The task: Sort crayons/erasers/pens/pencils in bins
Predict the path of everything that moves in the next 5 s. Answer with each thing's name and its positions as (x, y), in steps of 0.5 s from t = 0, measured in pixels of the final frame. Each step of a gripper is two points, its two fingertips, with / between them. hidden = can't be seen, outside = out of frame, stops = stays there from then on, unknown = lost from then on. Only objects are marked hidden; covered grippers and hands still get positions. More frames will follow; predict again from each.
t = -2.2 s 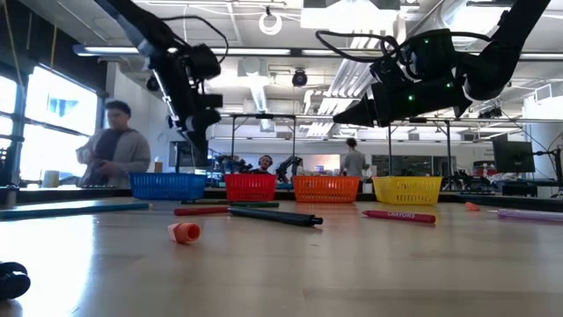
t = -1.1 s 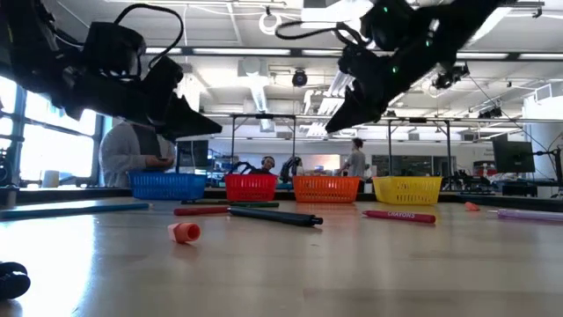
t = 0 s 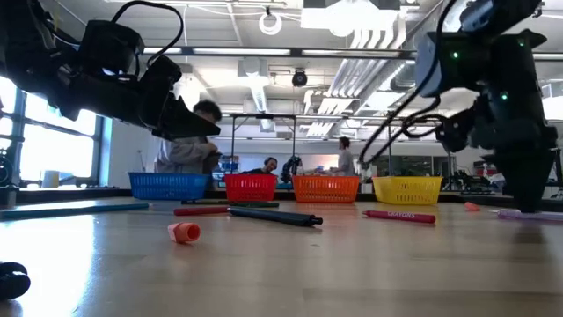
light purple pen: (530, 215) (534, 215) (491, 182) (378, 157) (326, 161) (320, 175) (319, 175) hidden hidden hidden hidden
robot's left gripper: (220, 131)/(220, 131) (221, 131)/(221, 131) (221, 131)/(221, 131) (221, 131)/(221, 131) (221, 131)/(221, 131) (221, 131)/(221, 131) (221, 131)/(221, 131) (221, 128)/(221, 128) (221, 126)/(221, 126) (201, 146)/(200, 146) (175, 194)/(153, 193)
robot's right gripper: (533, 210)/(537, 208) (538, 223)/(539, 222) (443, 172)/(444, 172) (328, 117)/(328, 117) (312, 164)/(313, 163) (312, 170)/(313, 170) (311, 170)/(314, 170) (315, 143)/(316, 143) (313, 143)/(313, 143) (337, 135)/(337, 135) (337, 129)/(337, 129)

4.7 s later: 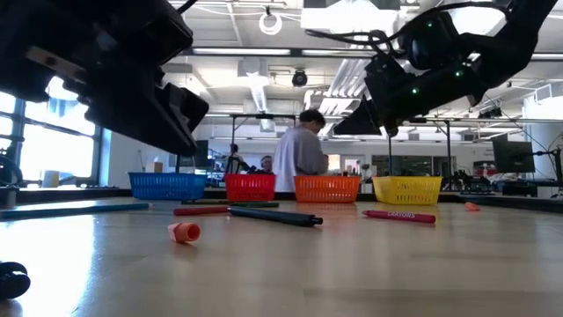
orange cap eraser: (184, 232) (186, 232) (194, 225) (223, 196) hidden hidden hidden hidden hidden hidden hidden
robot's left gripper: (190, 154)/(185, 153) (188, 210)/(163, 213) (192, 234)/(176, 239) (221, 170)/(221, 170) (200, 117)/(200, 117) (189, 161)/(189, 161) (180, 184)/(181, 184) (183, 167)/(187, 168) (206, 138)/(206, 138) (216, 110)/(216, 110) (215, 113)/(215, 113)
robot's right gripper: (336, 132)/(336, 132) (338, 127)/(338, 127) (341, 122)/(341, 122) (343, 125)/(343, 125) (336, 118)/(336, 118) (335, 122)/(335, 122) (335, 123)/(335, 123) (335, 122)/(335, 122) (329, 123)/(329, 123) (351, 131)/(351, 131) (390, 152)/(398, 157)

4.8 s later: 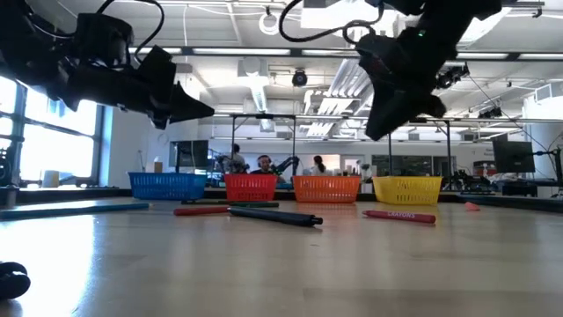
red crayon: (399, 216) (399, 216) (399, 216) (403, 216) (395, 202) (320, 146) hidden hidden hidden hidden hidden
robot's left gripper: (215, 112)/(215, 112) (214, 115)/(214, 115) (214, 116)/(214, 116) (213, 119)/(214, 119) (213, 120)/(213, 120) (213, 121)/(213, 121) (213, 121)/(213, 121) (213, 122)/(213, 122) (212, 125)/(212, 125) (212, 125)/(212, 125) (214, 117)/(214, 117)
robot's right gripper: (374, 137)/(379, 140) (407, 183)/(416, 187) (408, 206)/(417, 207) (410, 218)/(414, 217) (411, 211)/(412, 211) (325, 144)/(326, 145) (279, 142)/(280, 143) (262, 167)/(263, 167) (254, 175)/(254, 175) (252, 174)/(257, 175) (256, 142)/(257, 142)

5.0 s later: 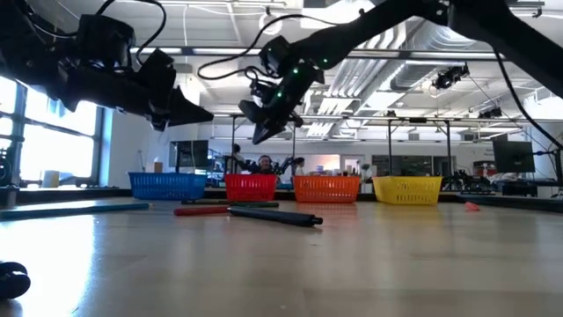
robot's left gripper: (214, 117)/(214, 117) (222, 112)/(222, 112) (223, 129)/(223, 129) (223, 129)/(223, 129) (218, 136)/(218, 136) (218, 127)/(218, 127) (209, 134)/(209, 134) (202, 140)/(203, 139) (215, 113)/(217, 111) (216, 149)/(217, 148) (181, 166)/(184, 165)
robot's right gripper: (256, 142)/(257, 142) (291, 127)/(291, 127) (336, 123)/(336, 123) (339, 115)/(339, 115) (339, 115)/(339, 115) (338, 112)/(338, 112) (338, 99)/(338, 99) stops

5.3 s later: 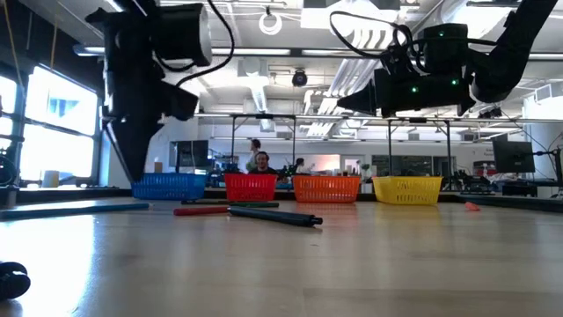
blue pencil: (75, 210) (75, 210) (74, 210) (76, 209) (99, 193) (121, 200) stops
robot's left gripper: (134, 179)/(136, 180) (119, 201)/(122, 202) (113, 210)/(115, 211) (117, 211)/(117, 211) (132, 182)/(132, 182) (177, 172)/(177, 172) (187, 172)/(187, 172) (134, 177)/(134, 177) (124, 179)/(128, 177) (105, 188)/(111, 189) (102, 194)/(108, 195)

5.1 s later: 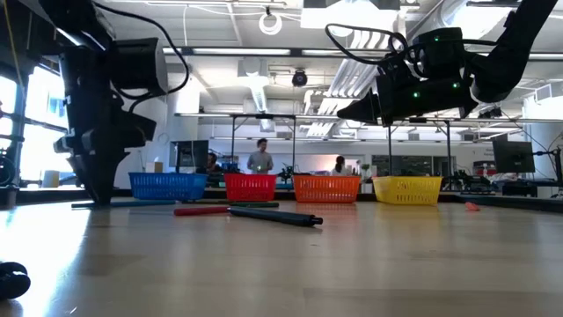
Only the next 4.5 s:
blue pencil: (124, 203) (124, 203) (128, 204) (134, 192) (184, 161) (231, 134) (251, 124) (268, 113) (270, 105) (271, 101)
robot's left gripper: (98, 201)/(104, 202) (93, 208)/(95, 209) (88, 210)/(88, 210) (104, 193)/(105, 193) (164, 167)/(165, 167) (226, 148)/(226, 147) (249, 144)/(249, 143) (258, 126)/(258, 125) (260, 120)/(261, 119) (261, 118)/(262, 117)
robot's right gripper: (338, 115)/(338, 115) (338, 115)/(338, 115) (338, 115)/(338, 115) (338, 115)/(338, 115) (338, 115)/(338, 115) (335, 109)/(335, 109) (326, 132)/(326, 132) (316, 121)/(316, 121) (296, 97)/(295, 107) (289, 83)/(287, 97)

